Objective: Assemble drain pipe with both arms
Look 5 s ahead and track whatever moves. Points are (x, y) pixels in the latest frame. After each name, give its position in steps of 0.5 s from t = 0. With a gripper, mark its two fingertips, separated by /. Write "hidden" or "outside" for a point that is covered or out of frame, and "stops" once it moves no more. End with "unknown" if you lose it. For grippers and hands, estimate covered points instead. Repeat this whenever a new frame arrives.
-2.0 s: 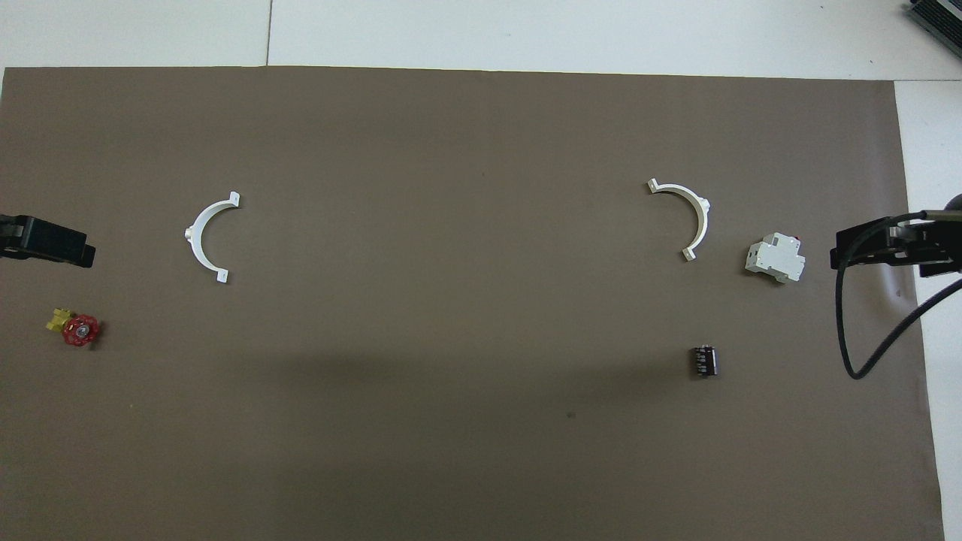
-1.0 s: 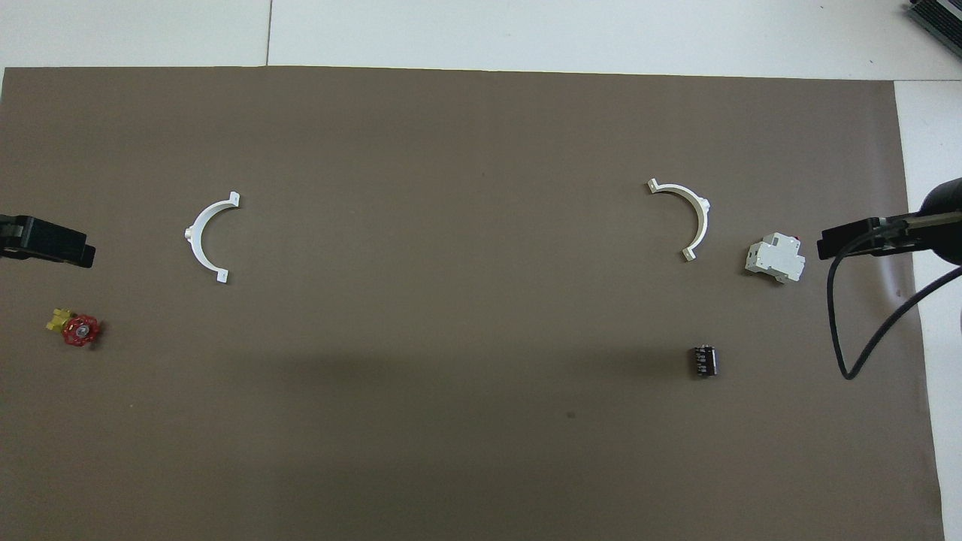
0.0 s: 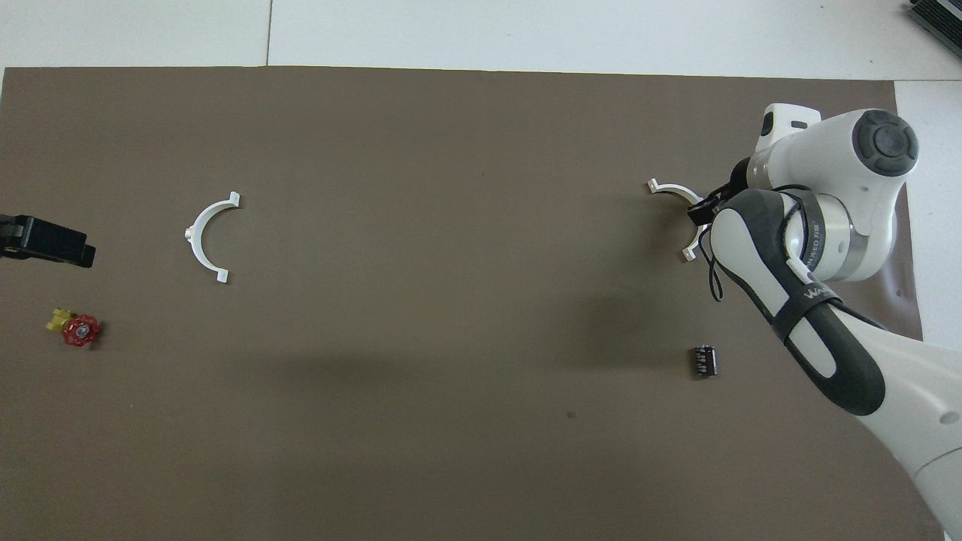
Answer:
white half-ring pipe clamp: (681, 218) (678, 219) (624, 230) (570, 242) (519, 253) (504, 267) (489, 281) (481, 289) stops
robot's left gripper: (82, 255)/outside (82, 255)/outside (82, 255)/outside (82, 255)/outside (82, 255)/outside (82, 255)/outside (86, 254)/(1, 246) (126, 242)/(51, 236) (165, 225)/(101, 222) (196, 224)/(145, 222) (207, 225)/(161, 224)
robot's right gripper: (734, 183)/(695, 213) (711, 197)/(695, 210) (706, 200)/(697, 207) (617, 219)/(606, 222) (529, 259)/(517, 261) (499, 280)/(487, 282) (507, 281)/(496, 284) (510, 282)/(494, 285) (533, 260)/(478, 264) (705, 209)/(639, 201) (838, 221)/(761, 211)

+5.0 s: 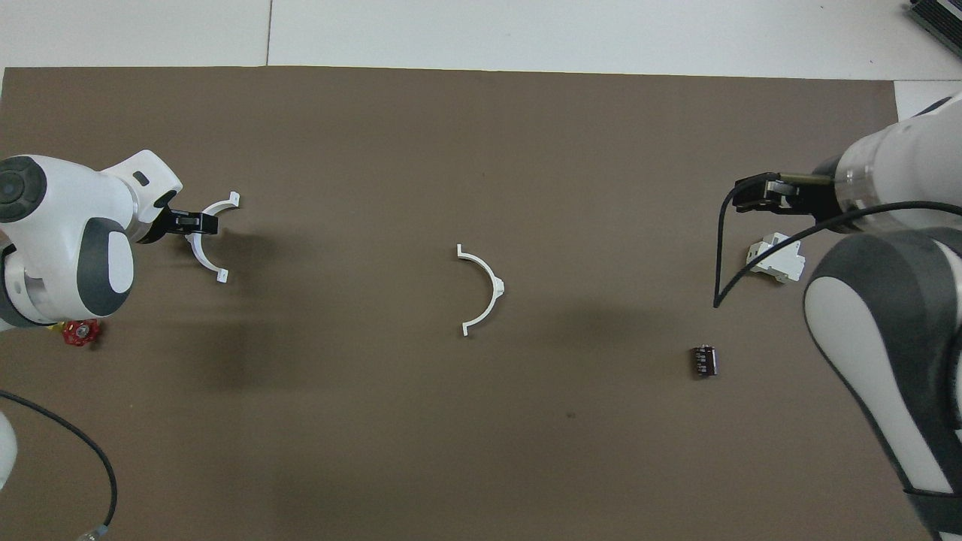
white half-ring pipe clamp: (212, 236) (212, 236) (217, 235) (267, 234) (348, 249) (385, 266) (408, 283) (427, 292) (435, 293) stops
robot's left gripper: (207, 226)/(162, 224) (205, 230)/(171, 228) (198, 232)/(186, 231) (276, 233)/(264, 234) (347, 252)/(335, 253) (386, 277)/(375, 277) (405, 288)/(394, 289) (418, 294)/(406, 295) (423, 291)/(412, 292) stops
robot's right gripper: (842, 222)/(764, 212) (937, 257)/(847, 246) (927, 261)/(838, 253) (935, 263)/(847, 257) (929, 265)/(842, 258) (926, 265)/(839, 259) stops

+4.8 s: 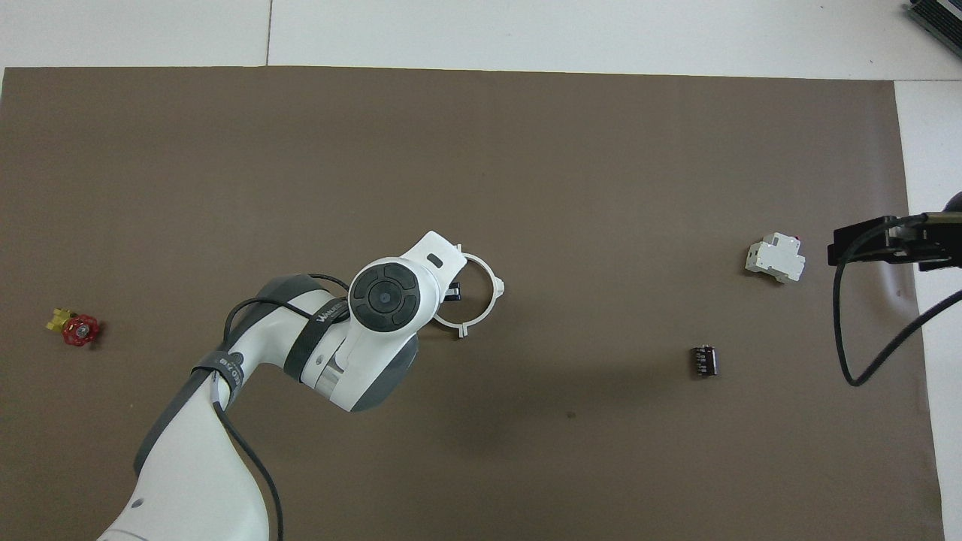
robot's left gripper: (426, 291)/(415, 292) (425, 290)/(414, 291) (426, 288)/(414, 289) (426, 288)/(414, 290) (443, 285)/(400, 289) (422, 255)/(368, 262) (297, 246)/(234, 245) (139, 255)/(66, 249) (76, 234)/outside (72, 264)/outside (69, 268)/outside

